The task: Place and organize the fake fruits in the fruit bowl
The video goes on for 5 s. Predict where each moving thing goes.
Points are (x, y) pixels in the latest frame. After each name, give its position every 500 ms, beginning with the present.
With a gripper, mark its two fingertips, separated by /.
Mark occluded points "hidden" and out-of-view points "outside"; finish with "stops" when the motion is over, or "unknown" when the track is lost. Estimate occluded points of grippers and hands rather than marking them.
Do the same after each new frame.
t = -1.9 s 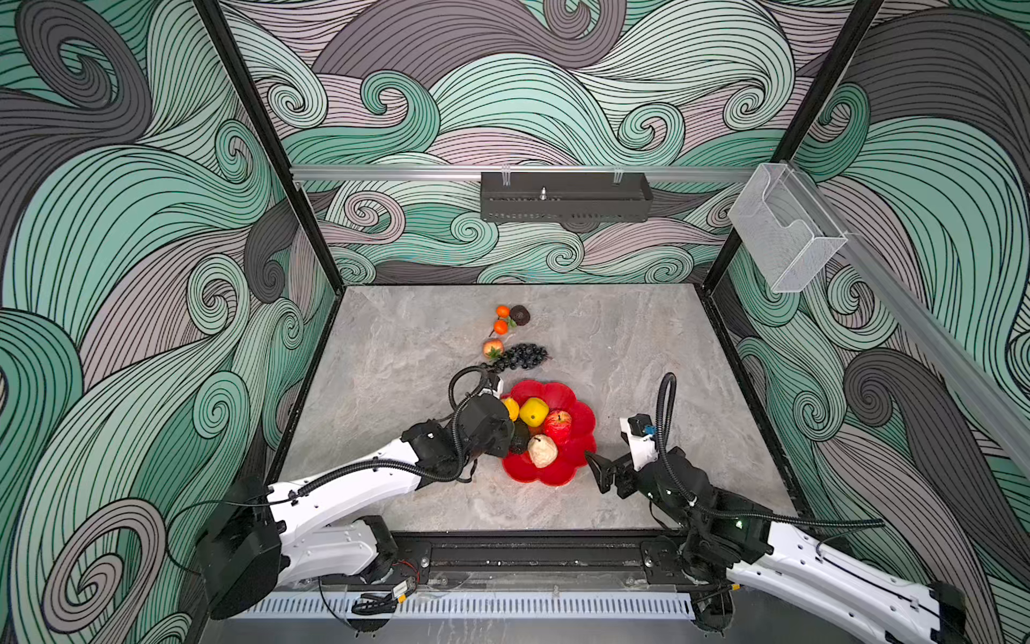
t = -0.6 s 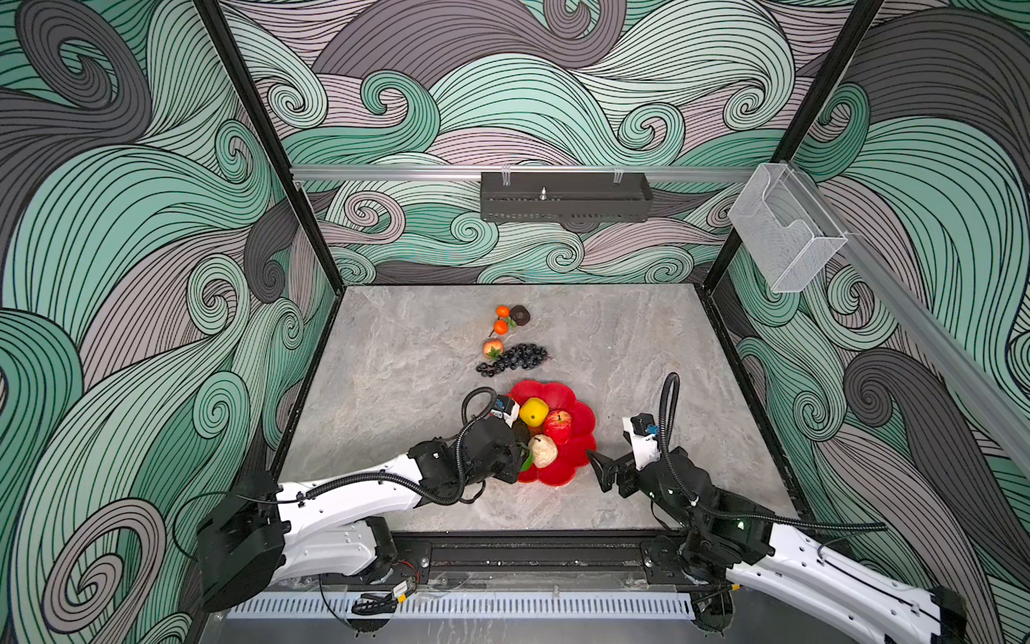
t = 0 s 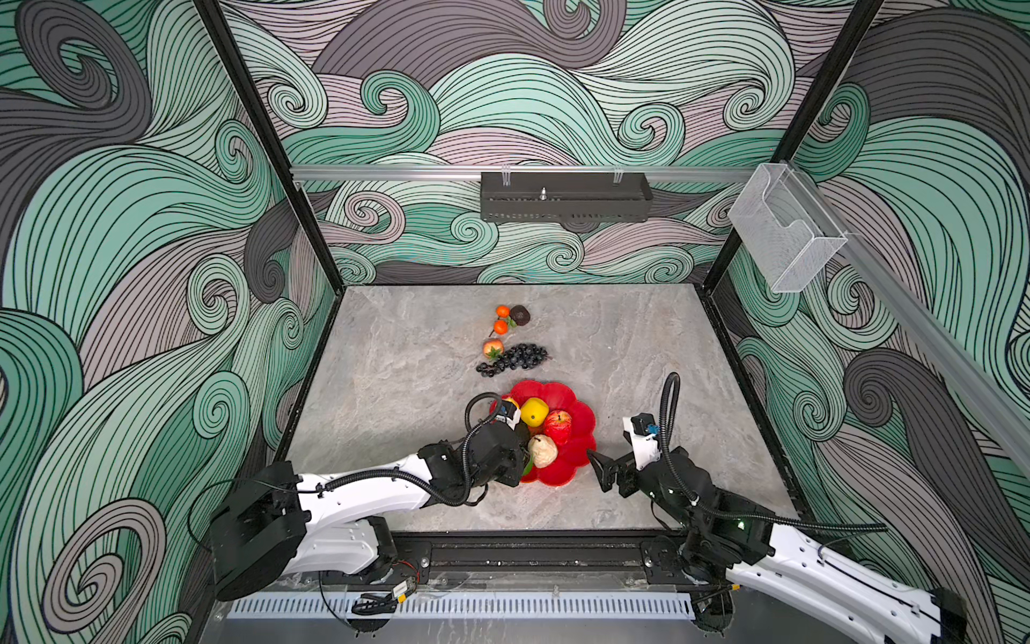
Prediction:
red-yellow strawberry with green leaves: (492, 348) (492, 348) (492, 348) (492, 348) (492, 348) (492, 348) (490, 349) (482, 353) (466, 366) (488, 399) (507, 411)
robot's left gripper: (512, 453)/(528, 458) (510, 452)/(531, 458) (494, 436)/(518, 444) (453, 365)/(484, 365) (464, 342)/(491, 337) (478, 343)/(505, 338) (484, 350)/(504, 346) (472, 346)/(491, 341) (456, 374)/(475, 365) (480, 404)/(496, 392) (499, 411)/(515, 400)
robot's right gripper: (588, 452)/(623, 434) (588, 451)/(623, 434) (589, 451)/(624, 435) (600, 419)/(642, 408) (598, 429)/(637, 417) (594, 426)/(633, 416) (594, 426)/(632, 416) (590, 427)/(628, 417) (582, 429)/(615, 419) (541, 436)/(563, 430) (528, 446)/(542, 441)

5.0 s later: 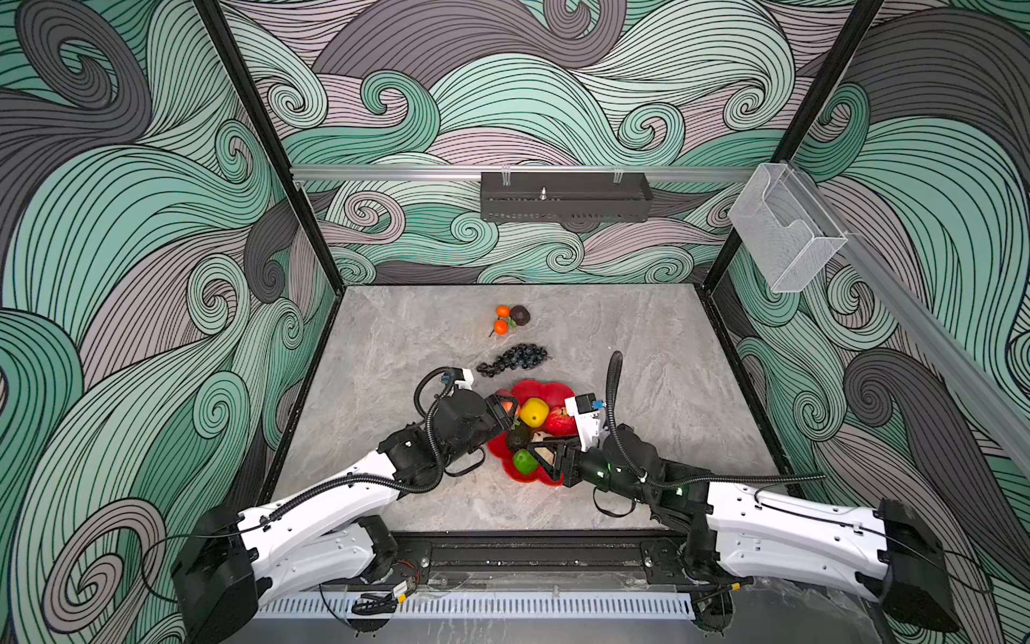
red-yellow strawberry with green leaves: (507, 411) (515, 417) (522, 424) (526, 425) (528, 425) (528, 425) (534, 423) (556, 422) (576, 439) (579, 454) (574, 452)
robot's left gripper: (498, 412)/(515, 401) (509, 417)/(524, 405) (517, 432)/(529, 416) (522, 432)/(534, 416) (525, 434)/(538, 418) (523, 433)/(536, 417) (526, 431)/(544, 412) (500, 414)/(529, 399) (416, 407)/(458, 405) (399, 416)/(446, 419) (400, 417)/(446, 421)
robot's right gripper: (528, 446)/(543, 441) (535, 448)/(549, 441) (531, 453)/(543, 444) (527, 451)/(537, 442) (530, 443)/(537, 437) (533, 440)/(535, 439) (541, 437)/(542, 436) (569, 432)/(571, 431) (594, 453)/(595, 452) (590, 462)/(591, 462) (585, 466)/(587, 467)

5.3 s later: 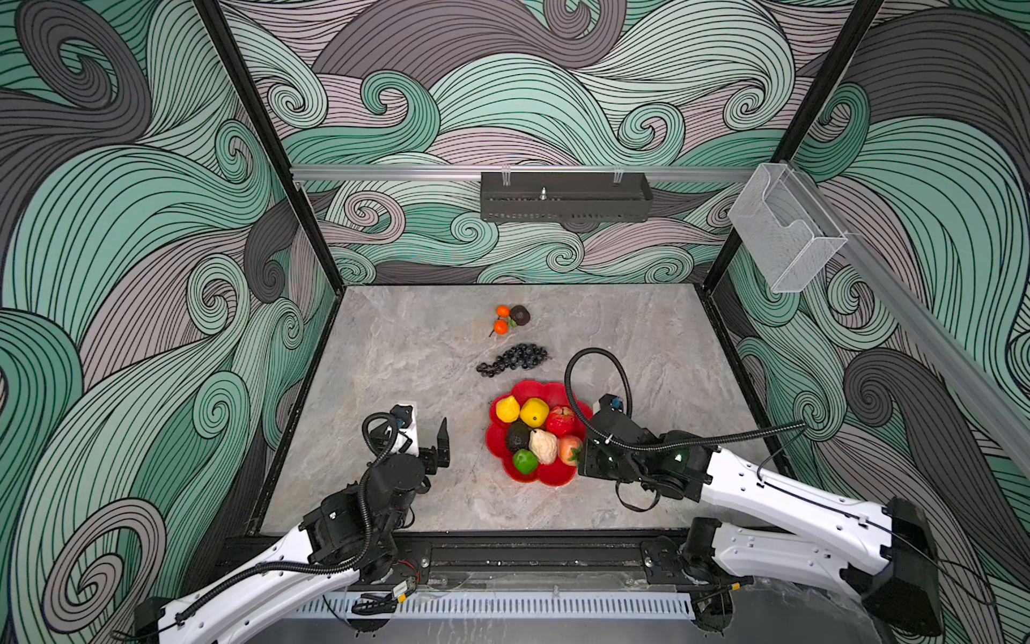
robot's left gripper: (400, 417)/(446, 421) (399, 417)/(446, 420) (399, 417)/(446, 420) (398, 416)/(445, 420) (399, 416)/(445, 420) (399, 416)/(445, 420) (399, 416)/(445, 420) (403, 416)/(449, 421) (434, 388)/(475, 387) (493, 325)/(524, 332) (508, 301)/(531, 315)
robot's right gripper: (580, 457)/(581, 457) (582, 463)/(584, 463) (576, 461)/(578, 461) (573, 462)/(574, 462) (572, 460)/(573, 461) (571, 475)/(572, 475) (565, 470)/(574, 473) (562, 449)/(586, 453) (585, 428)/(618, 424) (591, 441)/(624, 433) (584, 441)/(619, 430)

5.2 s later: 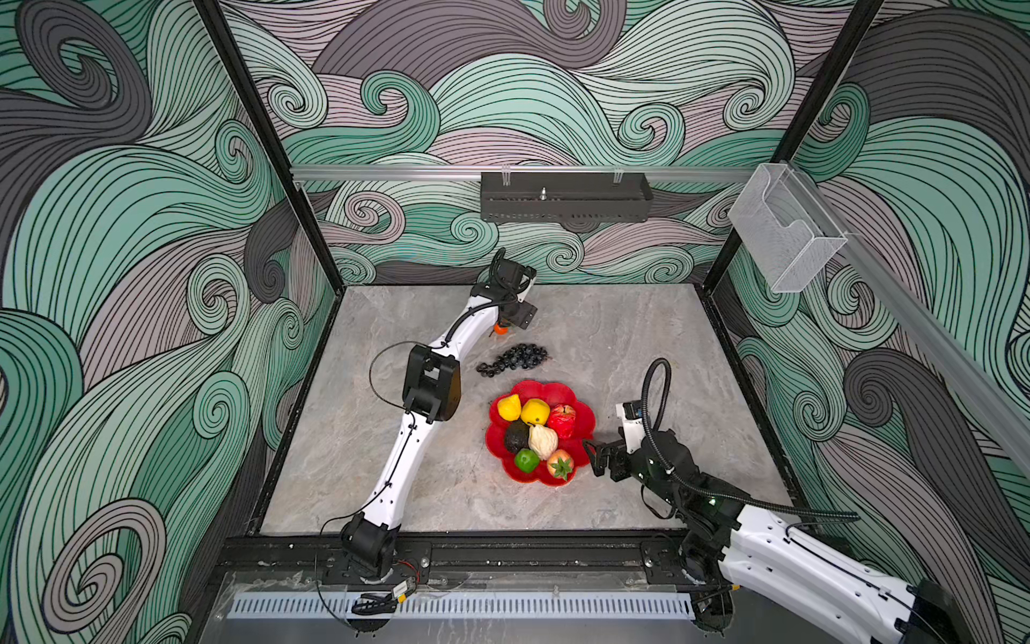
dark mangosteen with green cap: hidden hidden hidden hidden (499, 345) (502, 379) (503, 391) (505, 393) (508, 395) (510, 397) (511, 409)
robot's left gripper: (507, 301)/(531, 316) (513, 310)/(532, 322) (512, 310)/(528, 317) (494, 288)/(512, 281) (492, 360)/(502, 343) (500, 394)/(507, 375) (505, 401)/(510, 381) (507, 404)/(513, 384) (509, 406)/(515, 386) (507, 411)/(517, 385) (433, 398)/(460, 378)
robot's right gripper: (583, 441)/(618, 430) (583, 441)/(618, 430) (583, 441)/(618, 431) (585, 419)/(619, 413) (558, 404)/(585, 402) (519, 410)/(535, 404) (514, 411)/(526, 406) (512, 415)/(522, 410) (513, 414)/(518, 412) (516, 414)/(519, 413) (522, 423)/(525, 422)

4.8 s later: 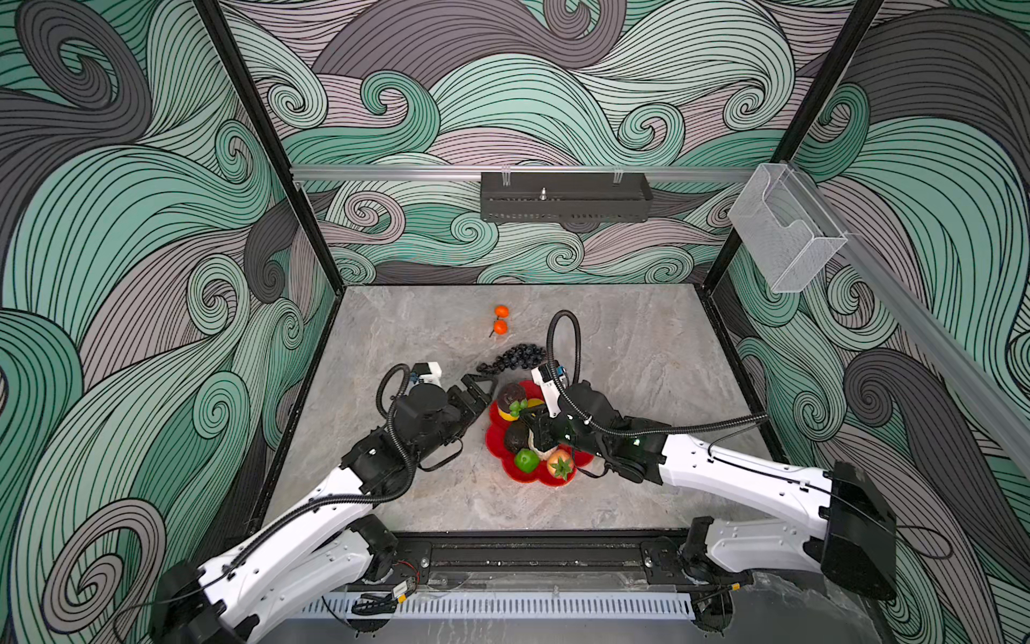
dark mangosteen with green cap: (512, 398) (509, 425) (504, 435) stops
robot's left gripper: (474, 403)/(494, 378) (382, 407)/(419, 390) (375, 420)/(418, 407) (377, 421)/(420, 411) (378, 420)/(421, 411) (378, 420)/(421, 411) (382, 419)/(425, 411) (416, 397)/(456, 391) (467, 343)/(494, 338) (488, 325)/(509, 325) (491, 321)/(511, 324)
robot's right gripper: (521, 414)/(524, 413) (519, 436)/(521, 434) (513, 443)/(516, 442) (504, 445)/(507, 443) (506, 445)/(512, 442) (504, 447)/(512, 442) (502, 441)/(522, 430) (541, 438)/(569, 422) (581, 443)/(614, 427) (583, 461)/(615, 442) (577, 459)/(609, 439)

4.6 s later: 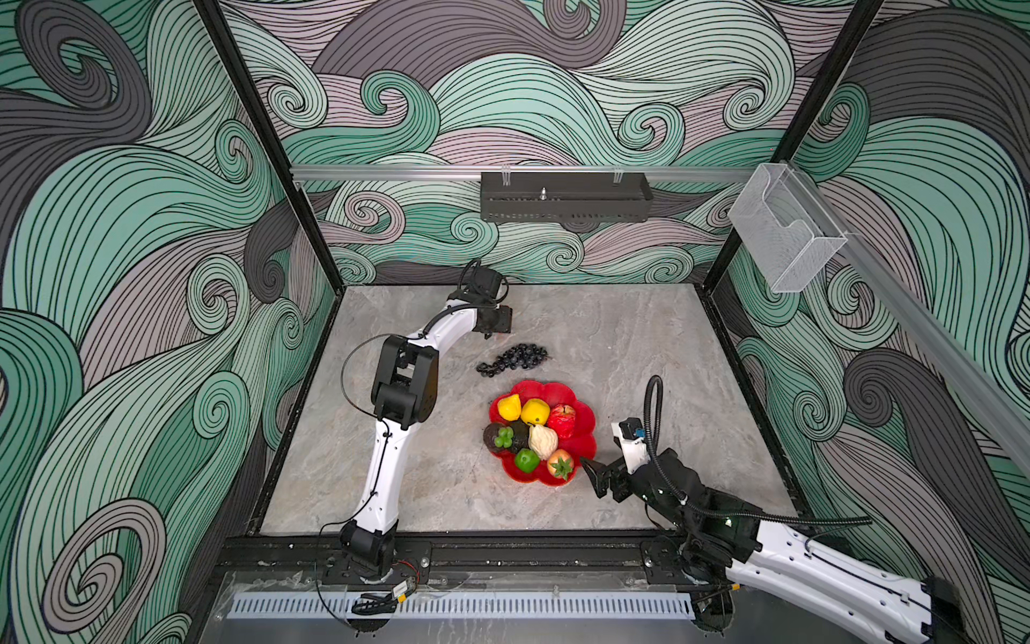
pair of small orange fruits on a stem: hidden hidden hidden hidden hidden (509, 330) (517, 348) (531, 372) (535, 382) stops
robot's left gripper: (489, 322)/(510, 323) (491, 321)/(511, 325) (491, 322)/(508, 328) (491, 324)/(504, 327) (490, 309)/(504, 308) (501, 328)/(512, 319) (517, 354)/(523, 342) (532, 373)/(539, 362) (539, 386)/(546, 375) stops
robot's right gripper: (581, 459)/(613, 440) (577, 459)/(609, 439) (577, 458)/(609, 438) (577, 457)/(609, 437) (579, 455)/(611, 436) (578, 418)/(611, 408) (556, 398)/(581, 395) (541, 398)/(558, 395) (543, 397)/(553, 396) stops

